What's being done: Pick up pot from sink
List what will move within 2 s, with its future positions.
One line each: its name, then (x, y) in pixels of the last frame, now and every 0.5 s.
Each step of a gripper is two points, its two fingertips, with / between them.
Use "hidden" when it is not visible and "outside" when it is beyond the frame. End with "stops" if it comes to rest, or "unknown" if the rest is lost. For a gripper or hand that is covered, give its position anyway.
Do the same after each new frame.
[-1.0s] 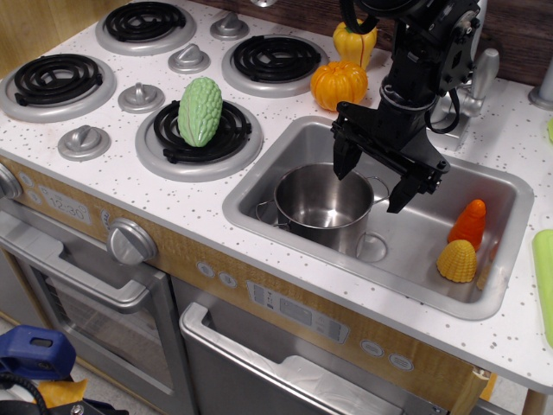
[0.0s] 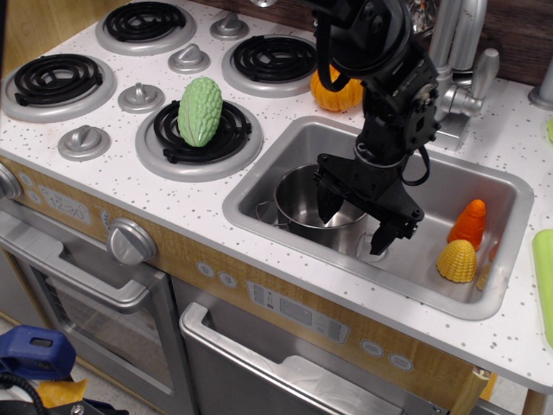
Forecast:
small stainless steel pot: (323, 209) (321, 208) (309, 201) (323, 179) (339, 146)
black robot gripper: (326, 221)/(375, 254) (319, 232)/(357, 256) (334, 237)/(342, 244) (356, 208)/(364, 214) (374, 175)/(382, 180)

